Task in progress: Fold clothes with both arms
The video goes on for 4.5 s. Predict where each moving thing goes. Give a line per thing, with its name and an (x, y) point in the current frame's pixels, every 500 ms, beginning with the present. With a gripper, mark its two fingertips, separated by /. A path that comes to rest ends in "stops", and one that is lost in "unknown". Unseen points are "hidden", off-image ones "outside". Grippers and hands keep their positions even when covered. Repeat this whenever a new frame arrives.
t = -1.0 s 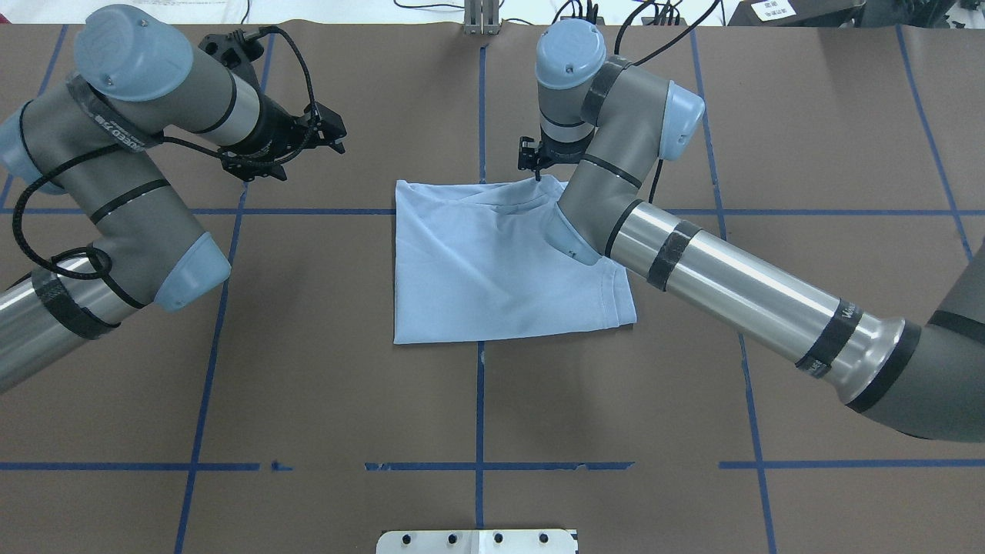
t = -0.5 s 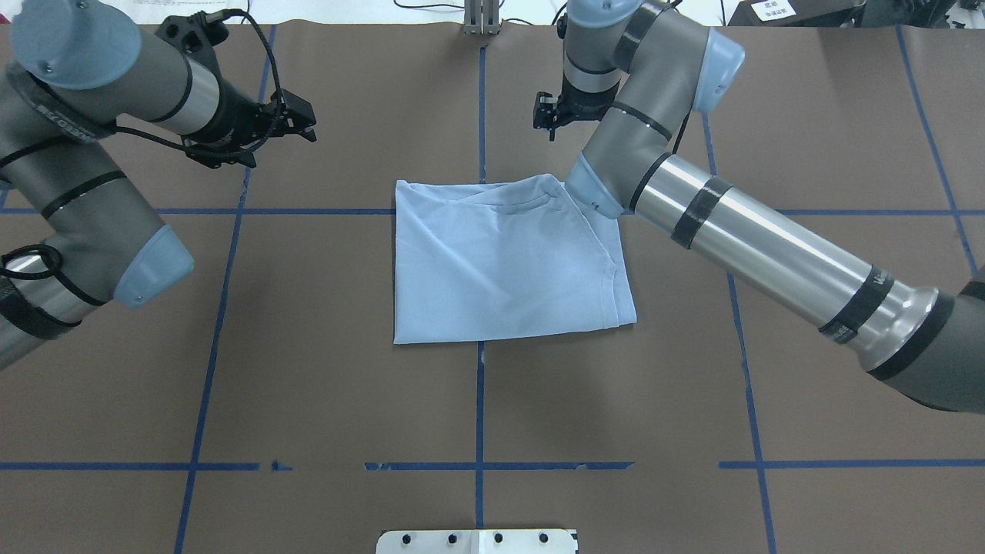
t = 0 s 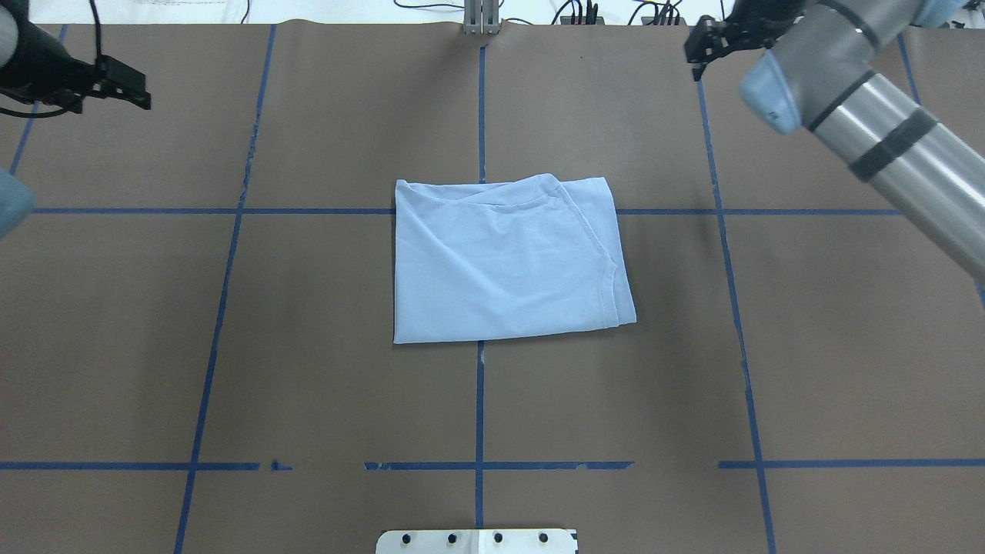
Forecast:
robot's left gripper: (79, 106)/(143, 104) outside outside outside outside outside stops
robot's right gripper: (702, 78)/(760, 74) (933, 112)/outside outside outside outside outside stops

